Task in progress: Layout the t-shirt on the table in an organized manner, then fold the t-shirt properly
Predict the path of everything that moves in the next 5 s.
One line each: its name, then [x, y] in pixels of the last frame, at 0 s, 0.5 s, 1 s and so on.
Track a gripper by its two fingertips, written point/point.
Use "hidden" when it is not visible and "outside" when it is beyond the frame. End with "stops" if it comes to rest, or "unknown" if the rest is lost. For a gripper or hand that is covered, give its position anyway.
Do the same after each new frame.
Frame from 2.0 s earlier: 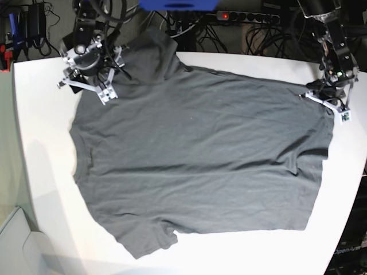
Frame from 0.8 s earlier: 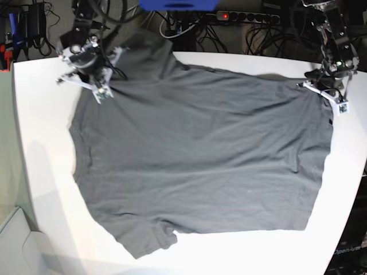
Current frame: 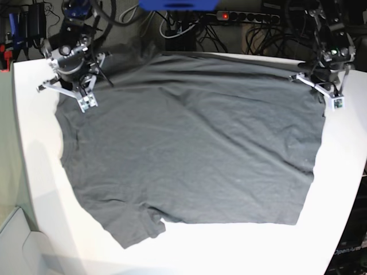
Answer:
gray t-shirt: [187, 142] [188, 145] [188, 152] [187, 166] [189, 170] [190, 171] stops
robot's left gripper: [316, 90]/[315, 90] [326, 85]/[325, 85] [332, 102]/[330, 102] [325, 133]/[324, 133] [320, 163]/[319, 163] [321, 156]/[320, 156] [331, 153]/[311, 161] [336, 130]/[308, 138] [335, 131]/[309, 140] [330, 136]/[308, 145] [312, 149]/[311, 149]
robot's right gripper: [83, 85]/[82, 85] [83, 94]/[82, 95] [82, 114]/[80, 115] [79, 140]/[77, 140] [83, 156]/[82, 156] [92, 166]/[91, 167] [98, 164]/[91, 167] [81, 148]/[62, 154] [80, 139]/[62, 145] stops

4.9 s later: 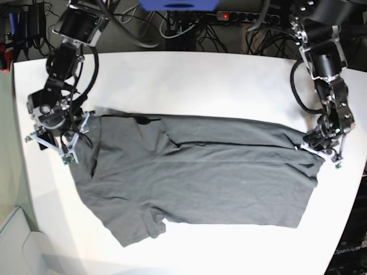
gray t-shirt: [190, 174] [190, 173] [190, 172] [187, 167] [180, 137] [182, 127] [182, 123] stops
robot's left gripper: [315, 148]/[312, 149] [312, 139]/[312, 139] [313, 137]/[312, 138] [314, 131]/[313, 131] [314, 102]/[313, 102] [319, 84]/[318, 84] [328, 75]/[308, 76] [323, 78]/[314, 78] [308, 81]/[307, 81] [298, 118]/[297, 118] [339, 112]/[338, 112]
robot's right gripper: [80, 136]/[62, 143] [84, 123]/[66, 129] [90, 123]/[73, 130] [76, 114]/[74, 115] [66, 84]/[64, 85] [67, 75]/[66, 76] [67, 75]/[65, 77] [69, 74]/[60, 79] [69, 75]/[60, 80] [69, 75]/[60, 80] [69, 81]/[58, 87]

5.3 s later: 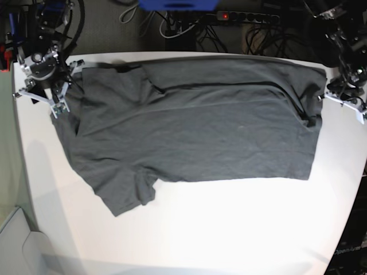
robot's left gripper: [342, 100]/[341, 100] [302, 112]/[301, 112] [321, 98]/[320, 98] [333, 101]/[332, 101] [355, 141]/[331, 146] [344, 164]/[313, 171] [344, 168]/[313, 175] [337, 164]/[308, 171] [320, 173]/[291, 179] [313, 167]/[290, 174] [302, 170]/[302, 170]
robot's right gripper: [65, 91]/[52, 97] [68, 95]/[55, 101] [67, 95]/[54, 101] [63, 112]/[50, 118] [68, 162]/[55, 166] [89, 171]/[78, 174] [86, 164]/[71, 168] [94, 162]/[78, 166] [89, 163]/[87, 163] stops

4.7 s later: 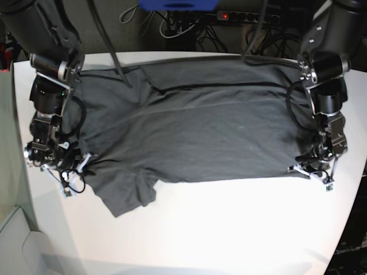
gray t-shirt: [183, 123] [183, 121] [183, 116] [182, 109] [181, 97] [181, 91] [180, 88] [179, 88] [179, 88] [178, 90] [178, 92]
robot's left gripper: [304, 169]/[302, 170] [302, 165]/[301, 165] [313, 173]/[312, 174] [326, 148]/[325, 148] [328, 126]/[327, 126] [330, 104]/[329, 104] [333, 96]/[332, 96] [329, 82]/[325, 81] [338, 83]/[309, 81] [333, 88]/[306, 88] [333, 91]/[306, 92]
robot's right gripper: [88, 163]/[87, 163] [78, 160]/[76, 160] [66, 165]/[64, 166] [61, 153]/[59, 154] [62, 124]/[61, 125] [64, 109]/[63, 109] [63, 102]/[61, 102] [68, 90]/[66, 91] [61, 99]/[44, 108] [86, 130]/[71, 141] [112, 136]/[99, 147]

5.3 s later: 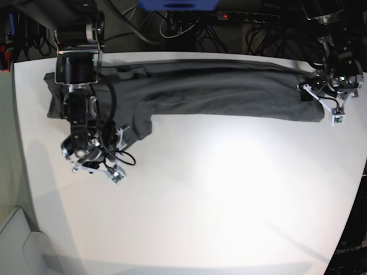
robot's right gripper: [120, 139]/[107, 149] [124, 142]/[123, 143] [102, 142]/[101, 143] [106, 135]/[92, 144] [110, 126]/[88, 136] [110, 129]/[100, 133] [97, 136]/[94, 137] [87, 128]/[84, 129] [110, 142]/[96, 146] [111, 141]/[95, 144] [112, 140]/[97, 142]

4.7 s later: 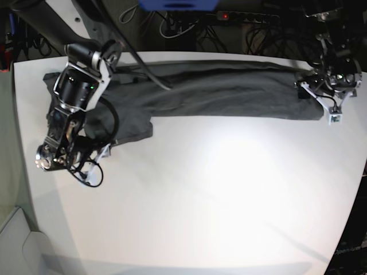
gray t-shirt: [177, 94] [177, 94] [177, 93] [179, 93] [182, 92] [185, 92] [186, 92] [186, 94] [187, 98] [185, 100] [178, 101]
robot's left gripper: [333, 92]/[305, 92] [333, 92]/[305, 92] [333, 92]/[305, 93] [333, 93]/[305, 93] [333, 95]/[305, 96] [333, 95]/[306, 96] [333, 95]/[305, 96] [329, 104]/[299, 106] [319, 106]/[292, 110] [307, 109]/[304, 110] [282, 129]/[279, 128]
robot's right gripper: [112, 140]/[96, 142] [106, 139]/[105, 139] [99, 132]/[98, 132] [84, 130]/[83, 130] [79, 109]/[78, 110] [67, 99]/[67, 99] [77, 85]/[72, 86] [82, 85]/[68, 87] [77, 88]/[63, 90] [79, 85]/[65, 87] [79, 86]/[66, 88]

